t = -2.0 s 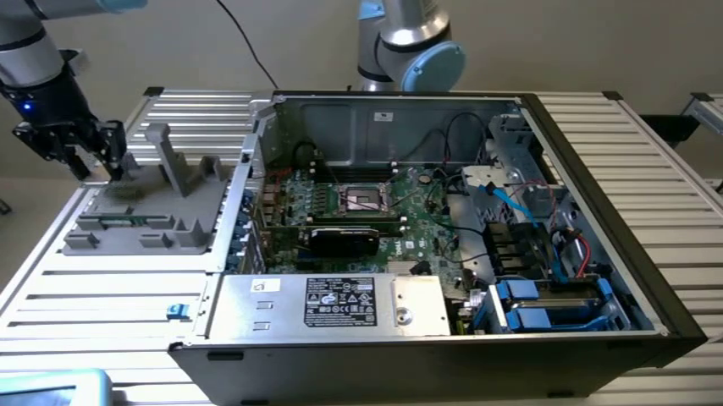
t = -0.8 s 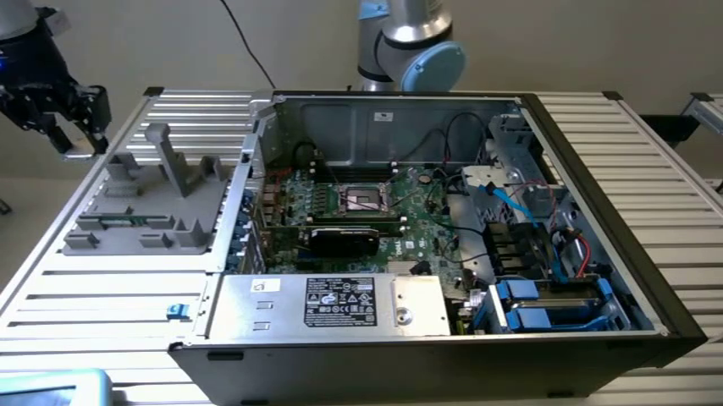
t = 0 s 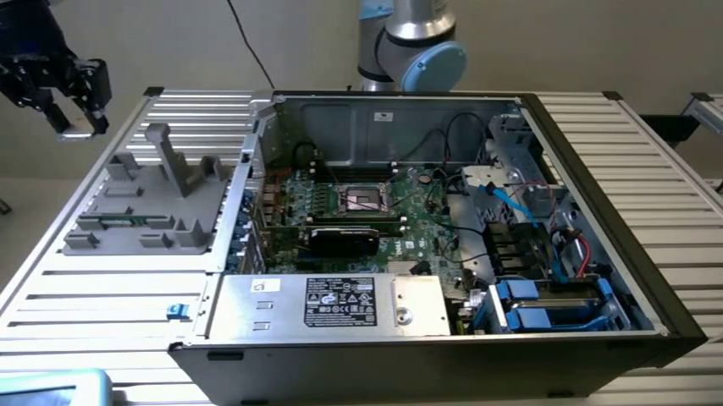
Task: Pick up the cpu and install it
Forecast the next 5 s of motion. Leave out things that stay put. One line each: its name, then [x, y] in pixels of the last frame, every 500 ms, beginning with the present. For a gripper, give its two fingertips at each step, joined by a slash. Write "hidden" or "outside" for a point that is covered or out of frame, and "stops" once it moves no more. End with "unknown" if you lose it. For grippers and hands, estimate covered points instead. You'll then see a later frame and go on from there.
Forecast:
silver square CPU: [78, 129] [85, 116] [95, 106] [110, 101] [125, 99] [142, 97] [159, 96] [177, 95] [194, 94] [211, 94] [229, 93]
gripper: [100, 131]/[67, 131] [106, 118]/[72, 117] [116, 108]/[82, 108] [132, 104]/[97, 104] [148, 101]/[113, 101] [164, 100]/[130, 99] [181, 99]/[147, 98] [198, 98]/[164, 97] [215, 97]/[181, 96] [232, 96]/[198, 96] [249, 96]/[215, 96]

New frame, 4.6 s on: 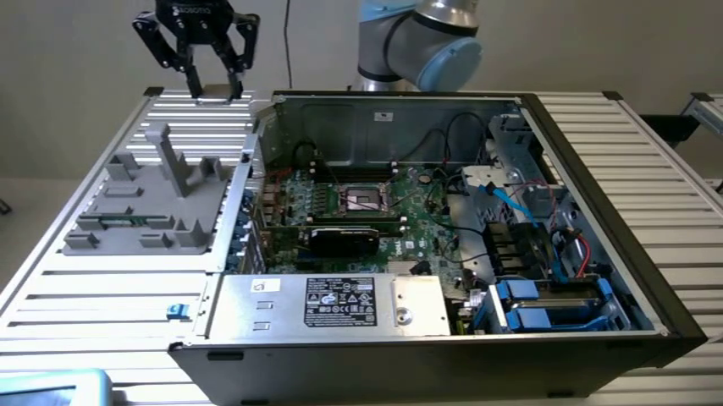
silver square CPU: [215, 94] [232, 93] [250, 92] [267, 92] [284, 92] [300, 92] [316, 92] [327, 92] [336, 92] [342, 92] [350, 92]
gripper: [235, 96]/[201, 96] [252, 96]/[219, 96] [269, 96]/[236, 96] [286, 96]/[252, 96] [302, 96]/[269, 95] [319, 96]/[285, 95] [334, 96]/[301, 95] [345, 96]/[311, 95] [352, 96]/[319, 95] [359, 95]/[326, 94] [366, 95]/[334, 94]

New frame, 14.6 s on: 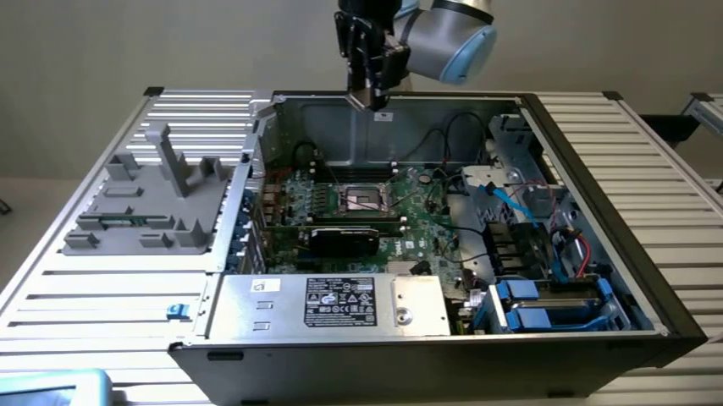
gripper: [376, 108]/[360, 92] [375, 109]/[361, 93] [374, 109]/[362, 93] [373, 110]/[364, 93] [372, 110]/[365, 93] [371, 111]/[366, 94] [370, 111]/[368, 94] [370, 111]/[368, 94] [370, 112]/[368, 95] [368, 115]/[367, 98] [367, 120]/[366, 102]

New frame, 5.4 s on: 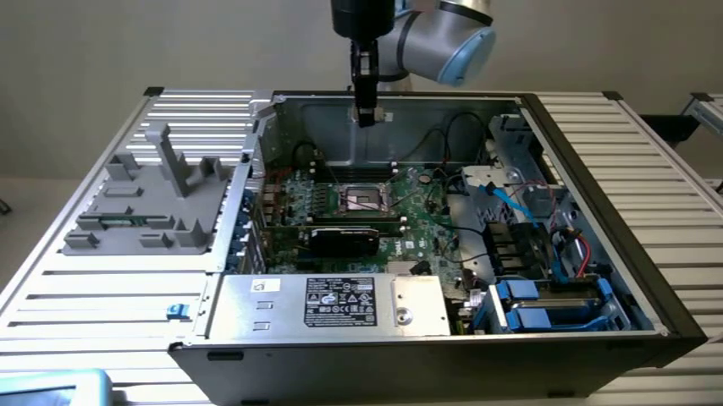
silver square CPU: [366, 114] [366, 121] [365, 129] [365, 136] [365, 143] [364, 149] [364, 155] [364, 160] [364, 166] [364, 171] [363, 176]
gripper: [367, 125]/[366, 107] [367, 132]/[366, 114] [366, 140]/[366, 121] [366, 147]/[366, 128] [366, 153]/[366, 134] [365, 159]/[366, 140] [365, 165]/[366, 145] [365, 170]/[366, 151] [365, 175]/[366, 156] [365, 180]/[365, 161] [364, 185]/[365, 165]

